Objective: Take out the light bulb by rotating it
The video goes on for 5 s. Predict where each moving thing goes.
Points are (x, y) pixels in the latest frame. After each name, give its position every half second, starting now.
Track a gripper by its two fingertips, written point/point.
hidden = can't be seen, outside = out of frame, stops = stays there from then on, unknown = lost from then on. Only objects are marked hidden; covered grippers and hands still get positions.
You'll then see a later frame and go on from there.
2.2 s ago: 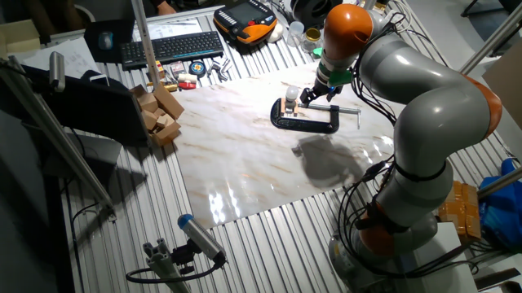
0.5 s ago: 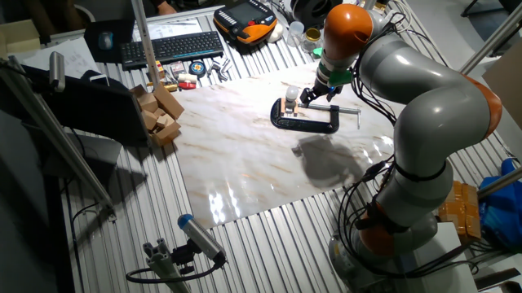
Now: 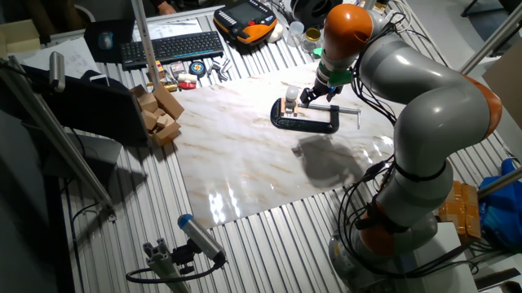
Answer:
gripper: (306, 106)/(326, 101) (306, 106)/(326, 101) (308, 106)/(323, 101) (312, 105)/(318, 103) (314, 105)/(314, 105) (311, 104)/(311, 104) (309, 100)/(309, 100) (306, 97)/(306, 97) stops

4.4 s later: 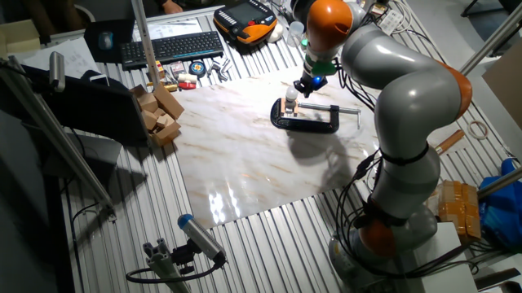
gripper: (305, 96)/(305, 96) (305, 96)/(305, 96) (302, 90)/(302, 90) (298, 89)/(298, 89) (298, 87)/(298, 87) (296, 86)/(296, 86) stops

